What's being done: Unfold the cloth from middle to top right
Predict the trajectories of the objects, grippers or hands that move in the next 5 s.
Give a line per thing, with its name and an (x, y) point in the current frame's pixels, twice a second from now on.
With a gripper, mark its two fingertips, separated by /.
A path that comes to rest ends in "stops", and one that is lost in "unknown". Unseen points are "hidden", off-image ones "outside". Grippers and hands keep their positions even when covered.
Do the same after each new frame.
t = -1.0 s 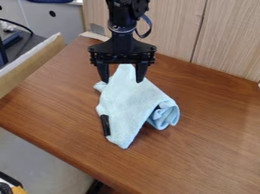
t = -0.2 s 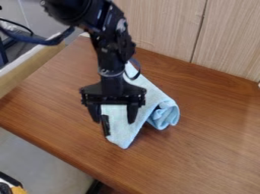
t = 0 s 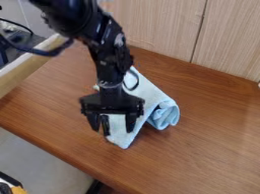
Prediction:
light blue cloth: (132, 104) (133, 104) (137, 102) (143, 99) (148, 96) (154, 94) (163, 96) (168, 97) (168, 96) (168, 94) (167, 94)
black robot gripper: (96, 131)/(129, 132) (105, 139)/(132, 142) (123, 132)/(136, 135) (138, 115)/(149, 117) (152, 99)/(162, 100) (170, 88)/(177, 88) (197, 102)/(205, 103) (210, 111)/(219, 112) (206, 106)/(224, 109) (201, 98)/(229, 103) (198, 94)/(232, 99)

